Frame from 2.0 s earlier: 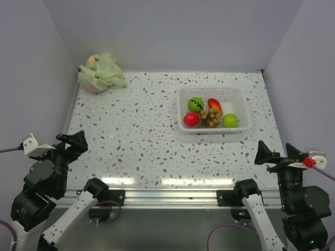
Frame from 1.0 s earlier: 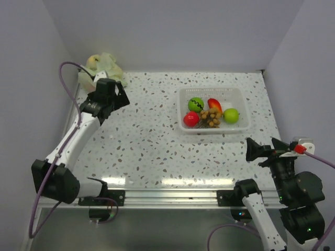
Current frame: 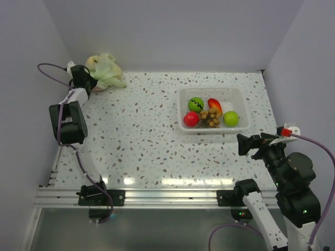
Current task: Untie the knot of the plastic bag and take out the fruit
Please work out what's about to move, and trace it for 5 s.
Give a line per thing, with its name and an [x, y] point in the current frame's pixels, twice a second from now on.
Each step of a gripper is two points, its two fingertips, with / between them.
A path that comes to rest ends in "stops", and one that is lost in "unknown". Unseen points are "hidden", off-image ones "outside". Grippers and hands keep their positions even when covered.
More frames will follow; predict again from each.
light green plastic bag: [103, 73] [122, 92] [151, 135] [152, 145] [150, 146] [152, 144] [150, 147] [151, 147] [148, 144] [146, 146] [147, 146]
dark red grape bunch: hidden hidden hidden hidden hidden [146, 155] [135, 158] [136, 158] [137, 159] stops
yellow mango: [116, 72] hidden hidden hidden hidden [165, 155] [154, 165] [155, 166] [157, 161] stops
red apple: [96, 86] [121, 101] [144, 151] [145, 159] [143, 158] [134, 150] [125, 149] [126, 150] stops
robot's left gripper: [94, 81]/[94, 81] [123, 87]/[123, 87] [144, 144]/[144, 144] [135, 153]/[135, 153] [133, 150]/[133, 150] [114, 138]/[114, 138] [115, 131]/[115, 131] [115, 133]/[115, 133] [108, 130]/[119, 127] [110, 124]/[128, 123] [123, 133]/[141, 132]
robot's right gripper: [238, 133]/[260, 132] [221, 127]/[240, 124] [182, 144]/[197, 135] [151, 150]/[162, 135] [152, 143]/[152, 143] [186, 134]/[186, 134] [161, 135]/[177, 123] [163, 141]/[176, 131] [178, 123]/[178, 123] [155, 131]/[171, 122] [168, 129]/[168, 129]

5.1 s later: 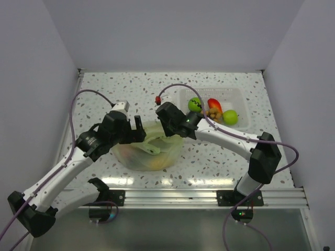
light green plastic bag: [147, 146] [149, 146] [150, 143] [150, 139] [149, 138] [150, 139] [152, 147] [156, 152] [159, 152] [158, 149] [159, 149]
dark red grape bunch: [138, 161] [138, 158] [139, 155] [140, 152] [140, 150] [142, 151] [152, 150] [151, 152] [153, 154] stops
yellow mango: [158, 163] [154, 165] [152, 165] [153, 162] [153, 162] [153, 163] [152, 166] hidden [156, 169] stops
red apple: [126, 152] [128, 147] [131, 141] [135, 134] [136, 134] [137, 135] [143, 144] [144, 144] [143, 142] [142, 138] [143, 138]
yellow starfruit: hidden hidden [151, 134] [150, 131] [150, 132] hidden hidden hidden [167, 143] [156, 140] [156, 140]
robot's left gripper: [127, 134]/[145, 134] [125, 132]/[143, 131] [98, 123]/[110, 120] [104, 113]/[104, 113] [108, 109]/[108, 109] [110, 117]/[110, 117] [114, 137]/[114, 137] [113, 133]/[122, 130] [113, 132]/[129, 130] [120, 132]/[135, 133] [134, 138]/[142, 136]
robot's right gripper: [167, 129]/[167, 129] [163, 133]/[163, 133] [172, 126]/[172, 126] [175, 124]/[180, 122] [144, 108]/[155, 98] [151, 143]/[157, 138] [168, 175]/[171, 172] [147, 163]/[155, 150] [147, 134]/[153, 128] [146, 123]/[146, 123] [147, 125]/[147, 125]

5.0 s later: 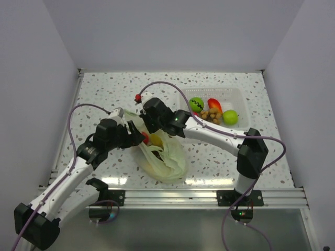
dark red grape bunch: [155, 154] [154, 153] [152, 152] [152, 153] [152, 153] [152, 154] [148, 147] [146, 135] [165, 100] [200, 104] [217, 111]
red apple: [143, 138] [143, 142] [143, 146] [142, 146] [142, 147] [143, 149] [142, 147] [141, 143] stops
robot's left gripper: [134, 138]/[144, 136] [134, 143]/[134, 143] [134, 149]/[134, 149] [131, 149]/[131, 149] [130, 153]/[130, 153] [131, 154]/[131, 154] [131, 145]/[131, 145] [126, 143]/[126, 143] [125, 143]/[125, 143] [127, 139]/[127, 139] [129, 141]/[129, 141]
robot's right gripper: [147, 125]/[147, 125] [171, 140]/[182, 134] [159, 145]/[166, 139] [146, 155]/[152, 149] [153, 158]/[162, 149] [159, 157]/[162, 154] [150, 148]/[151, 147] [152, 130]/[153, 130] [177, 91]/[178, 91] [222, 94]/[223, 94] [205, 93]/[224, 94]

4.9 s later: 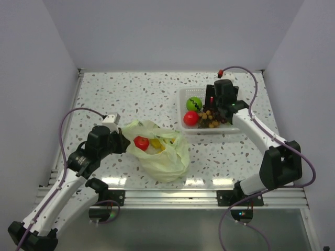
light green plastic bag: [159, 150] [159, 150] [157, 153] [156, 157] stops
yellow mango: hidden hidden hidden hidden [159, 166] [159, 165] [158, 165] [158, 165] [165, 113] [189, 109] [205, 108]
red apple: [141, 143] [141, 143] [140, 144] [141, 152] [141, 154] [141, 153] [141, 153] [141, 152] stops
yellow starfruit: [157, 143] [157, 143] hidden [158, 154] hidden hidden hidden hidden [164, 153] stops
robot's left gripper: [129, 141]/[129, 141] [129, 141]/[129, 141] [129, 145]/[129, 145] [130, 155]/[130, 155] stops
robot's right gripper: [210, 101]/[226, 102] [168, 109]/[183, 101] [149, 161]/[160, 150] [155, 187]/[167, 172] [143, 177]/[156, 161] [149, 162]/[158, 155] [148, 165]/[160, 160] [145, 162]/[154, 155] [157, 119]/[168, 112] [197, 95]/[210, 95] [178, 102]/[196, 97]

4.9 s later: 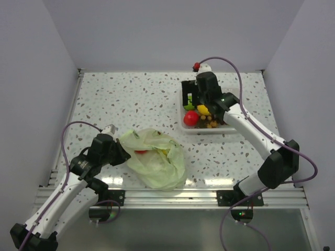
light green plastic bag: [156, 159] [157, 158] [157, 157] [156, 155] [156, 154] [156, 154] [156, 154] [156, 154] [156, 154] [156, 154] [157, 151]
yellow mango: [205, 109] [204, 103] stops
red apple: [141, 150] [141, 150] [141, 149] [141, 149] [144, 150] [146, 142] [195, 107] [216, 97] stops
yellow starfruit: [164, 153] [164, 152] hidden hidden hidden hidden [155, 143] [155, 143] hidden hidden [160, 142]
robot's right gripper: [184, 98]/[202, 95] [142, 148]/[155, 137] [137, 159]/[146, 152] [133, 147]/[149, 140] [133, 146]/[145, 141] [140, 147]/[150, 138] [184, 100]/[198, 97] [209, 94]/[227, 96] [167, 113]/[182, 103] [141, 162]/[150, 147] [145, 147]/[155, 135]

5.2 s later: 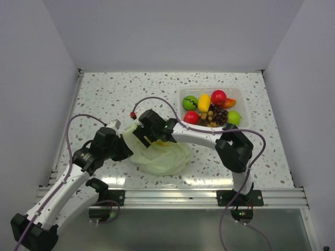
light green plastic bag: [158, 149] [156, 143] [155, 144] [154, 145] [153, 144] [154, 144] [154, 145] [151, 147] [144, 146] [153, 153] [154, 152]
yellow starfruit: [160, 142] hidden [141, 137] [152, 117] [171, 82] [196, 106] [192, 111] stops
yellow pear with dark leaf: [164, 143] hidden [162, 139] [162, 137] [160, 133] [160, 133] [160, 134] [155, 137] [135, 148] [139, 148] [138, 149]
robot's left gripper: [132, 153]/[132, 153] [132, 152]/[132, 152] [130, 152]/[130, 152] [126, 149]/[126, 149] [125, 150]/[125, 150] [126, 150]/[126, 150] [128, 152]/[128, 152] [129, 155]/[129, 155] stops
robot's right gripper: [145, 141]/[155, 129] [146, 140]/[153, 131] [143, 143]/[150, 134] [141, 141]/[145, 131] [163, 91]/[174, 85] [194, 107]/[212, 105] [167, 122]/[185, 117] [177, 151]/[186, 148] [143, 148]/[143, 148] [172, 157]/[187, 150] [137, 146]/[153, 138]

